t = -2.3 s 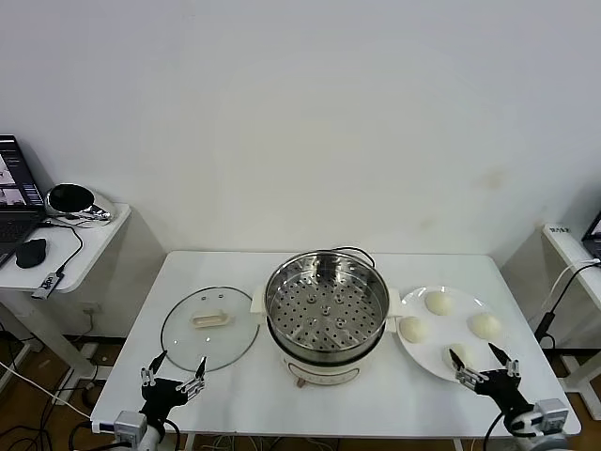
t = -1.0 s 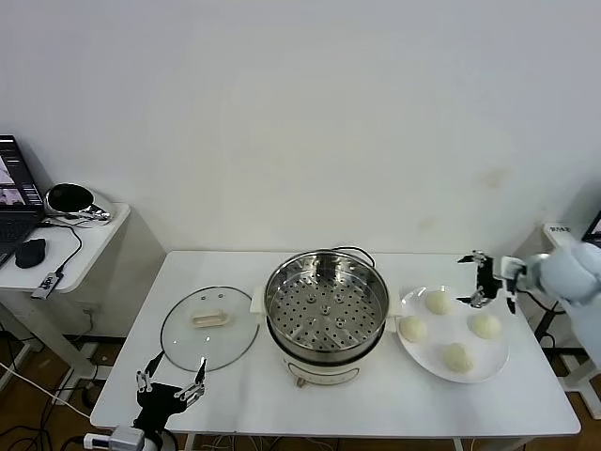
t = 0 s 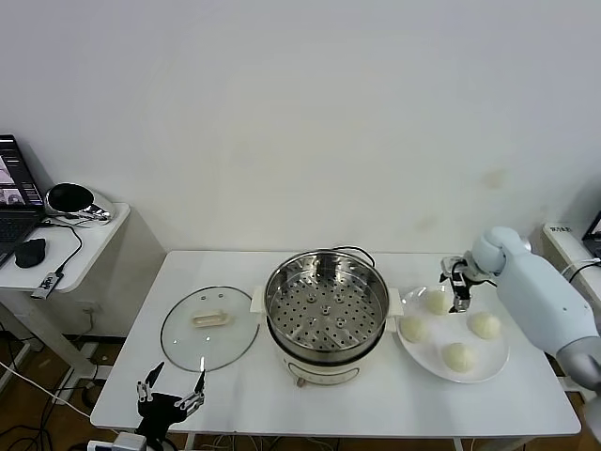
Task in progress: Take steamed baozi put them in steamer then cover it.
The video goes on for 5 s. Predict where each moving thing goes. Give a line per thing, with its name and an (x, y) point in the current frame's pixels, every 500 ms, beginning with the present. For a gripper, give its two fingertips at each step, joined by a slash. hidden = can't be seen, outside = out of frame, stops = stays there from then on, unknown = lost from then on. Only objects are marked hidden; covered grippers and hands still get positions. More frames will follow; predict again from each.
white baozi: (439, 303) (439, 303) (438, 301) (429, 270) (399, 244) (350, 243) (330, 259) (325, 268) (319, 277) stops
robot's right gripper: (444, 285)/(451, 313) (440, 288)/(446, 316) (442, 293)/(446, 312) (442, 265)/(445, 285) (382, 224)/(391, 245) (329, 243)/(351, 256) (322, 265)/(345, 271) (317, 274)/(340, 279) (307, 274)/(338, 282) (320, 245)/(351, 263) (403, 239)/(422, 271)

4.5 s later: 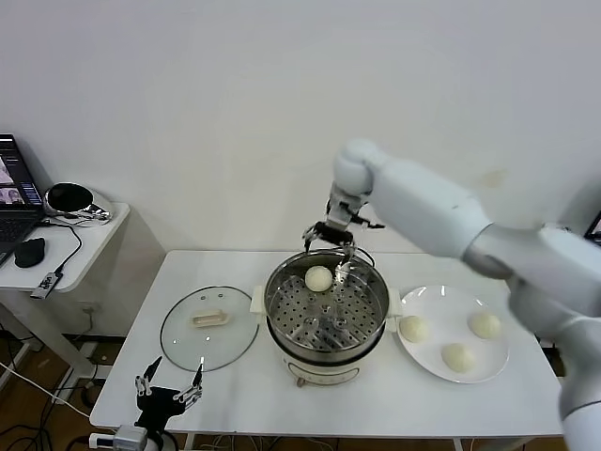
white baozi: (413, 329) (413, 329) (413, 329) (413, 329) (413, 329) (413, 329) (413, 328) (421, 319) (416, 283) (366, 270) (322, 285)
robot's left gripper: (163, 358)/(203, 365) (172, 361)/(211, 369) (173, 367)/(212, 375) (174, 368)/(213, 376) (174, 371)/(213, 379) (174, 371)/(212, 379) (174, 371)/(213, 379) (178, 368)/(216, 375) (175, 357)/(214, 364) (162, 341)/(202, 349) (161, 337)/(202, 344)
robot's right gripper: (320, 245)/(351, 263) (403, 239)/(422, 271) (433, 278)/(443, 312) (428, 304)/(435, 337) (418, 312)/(424, 343) (414, 315)/(420, 346) (415, 318)/(419, 342) (425, 308)/(429, 331) (418, 267)/(424, 292) (361, 260)/(367, 285) (313, 280)/(319, 304)

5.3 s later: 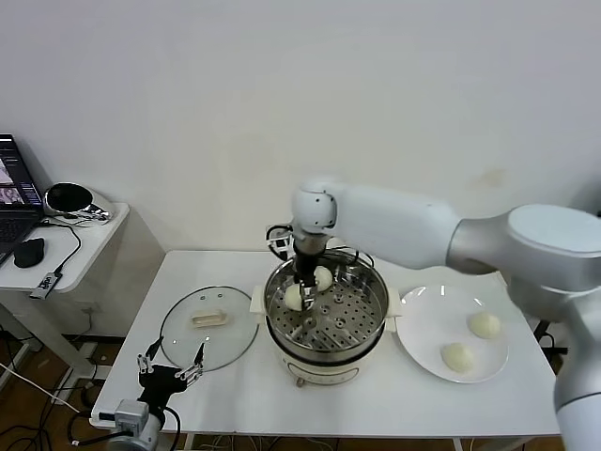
white baozi: (458, 357) (458, 357) (458, 357) (458, 357) (458, 357) (458, 357) (458, 357) (459, 356) (447, 338) (418, 296) (388, 254)
robot's left gripper: (164, 337)/(204, 344) (170, 337)/(209, 344) (173, 339)/(212, 346) (175, 348)/(213, 356) (179, 359)/(217, 367) (177, 365)/(216, 373) (178, 366)/(216, 374) (179, 365)/(217, 374) (181, 363)/(219, 372) (179, 353)/(217, 360) (170, 349)/(210, 355)
robot's right gripper: (298, 290)/(304, 313) (287, 293)/(294, 321) (317, 275)/(327, 307) (414, 275)/(426, 310) (452, 315)/(461, 350) (464, 336)/(473, 370) (460, 342)/(468, 375) (461, 346)/(467, 374) (465, 342)/(469, 364) (440, 281)/(445, 304) (381, 245)/(391, 268)

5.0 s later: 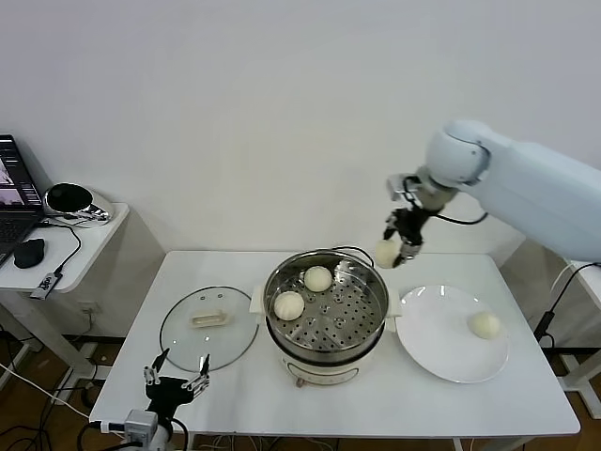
white baozi: (388, 254) (339, 265) (329, 284) (324, 304) (320, 323) (319, 329) stops
robot's left gripper: (170, 349)/(210, 355) (169, 351)/(209, 356) (169, 351)/(208, 356) (168, 352)/(209, 357) (168, 352)/(208, 357) (171, 352)/(211, 356) (172, 351)/(211, 356) (177, 351)/(216, 357) (180, 355)/(219, 361) (178, 364)/(217, 371) (178, 369)/(216, 376)
robot's right gripper: (381, 245)/(391, 268) (330, 261)/(350, 277) (318, 284)/(344, 290) (312, 308)/(338, 307) (307, 327)/(333, 325) (306, 331)/(335, 330) (315, 301)/(353, 308) (392, 249)/(417, 280) (458, 257)/(467, 290) (469, 284)/(476, 314) (471, 302)/(479, 332)

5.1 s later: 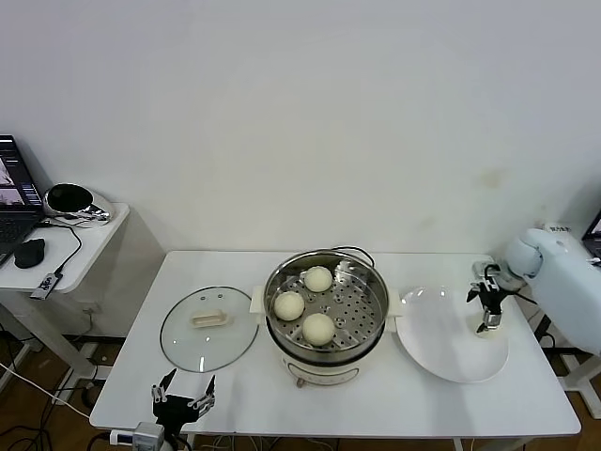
white baozi: (485, 325) (485, 325) (485, 325) (485, 324) (482, 312) (458, 280) (421, 280) (385, 279) (355, 281) (355, 291) (355, 299)
robot's left gripper: (178, 369)/(216, 376) (178, 370)/(216, 377) (177, 371)/(215, 378) (178, 371)/(216, 377) (179, 368)/(217, 375) (175, 359)/(214, 366) (171, 351)/(210, 358) stops
robot's right gripper: (473, 304)/(481, 333) (481, 309)/(490, 338) (485, 310)/(494, 339) (483, 314)/(490, 338) (485, 310)/(491, 330) (454, 261)/(460, 282) (403, 249)/(410, 271) (371, 263)/(378, 284) (353, 274)/(358, 295) (352, 288)/(357, 310) (356, 282)/(361, 312)

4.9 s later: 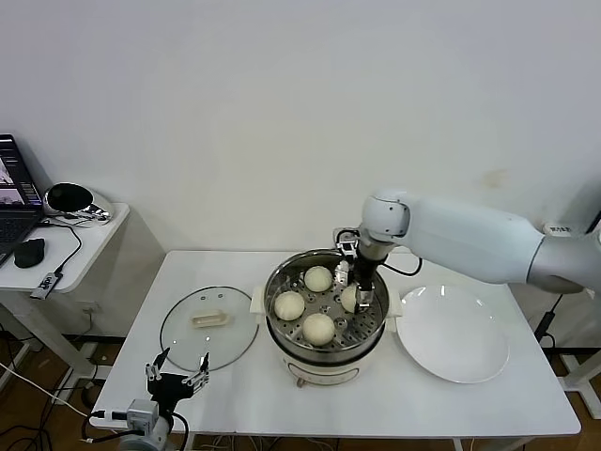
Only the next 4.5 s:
robot's left gripper: (171, 348)/(209, 353) (173, 347)/(212, 352) (175, 348)/(214, 352) (168, 339)/(208, 343) (164, 325)/(204, 335) (182, 305)/(205, 326) (203, 302)/(213, 325) (199, 300)/(207, 323) (198, 298)/(206, 321) (198, 294)/(206, 317)
robot's right gripper: (355, 287)/(359, 314) (360, 250)/(360, 283) (394, 209)/(376, 240) (463, 225)/(431, 236) (493, 309)/(461, 305) (501, 328)/(467, 323) (502, 332)/(467, 327) (507, 334)/(471, 327) (507, 337)/(472, 330) (509, 340)/(473, 332)

